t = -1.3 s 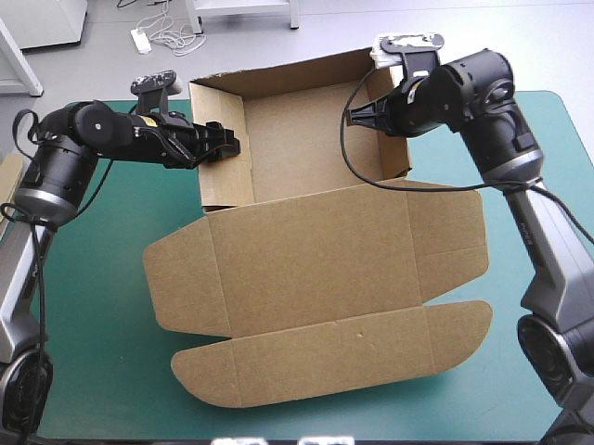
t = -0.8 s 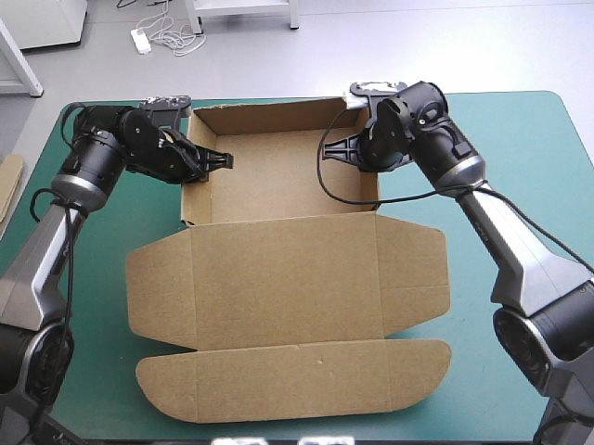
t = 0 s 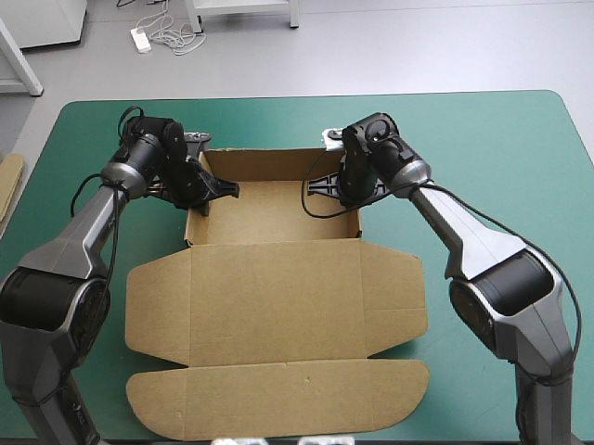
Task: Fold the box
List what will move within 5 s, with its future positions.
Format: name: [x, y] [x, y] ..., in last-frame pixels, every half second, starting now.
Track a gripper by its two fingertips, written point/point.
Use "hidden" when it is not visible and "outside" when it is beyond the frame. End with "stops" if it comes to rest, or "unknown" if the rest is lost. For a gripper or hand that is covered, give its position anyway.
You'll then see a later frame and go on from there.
brown cardboard box with open lid: [277, 287] [272, 292] [272, 292] [275, 293] [276, 293] [276, 293] [276, 293] [293, 289] [361, 268] [437, 244] [455, 251]
left gripper: [197, 213]/[205, 214] [197, 219]/[206, 221] [195, 219]/[211, 222] [192, 213]/[221, 217] [186, 177]/[219, 181] [108, 221]/[153, 224] [36, 267]/[91, 269] [28, 275]/[80, 277] stops
right gripper: [345, 207]/[355, 207] [341, 214]/[351, 213] [340, 216]/[356, 213] [336, 212]/[367, 209] [341, 194]/[374, 192] [340, 195]/[373, 193] [340, 202]/[368, 200] [357, 206]/[367, 205] [422, 183]/[431, 182] [522, 176]/[532, 176] [549, 178]/[561, 180]

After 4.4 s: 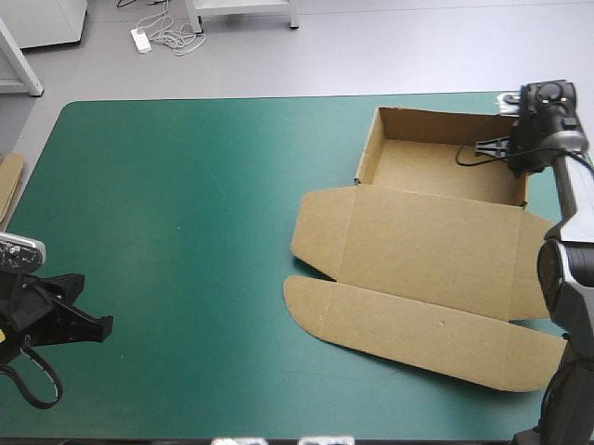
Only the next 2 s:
brown cardboard box with open lid: [432, 243] [450, 249] [468, 255] [475, 258] [475, 258]
left gripper: [28, 275]/[81, 277] [27, 275]/[80, 277] [26, 275]/[78, 276] [40, 290]/[92, 290] [63, 313]/[114, 314]
right gripper: [515, 175]/[524, 175] [542, 178]/[554, 179] [569, 180]/[583, 183] [548, 217]/[573, 220] [496, 277]/[539, 279]

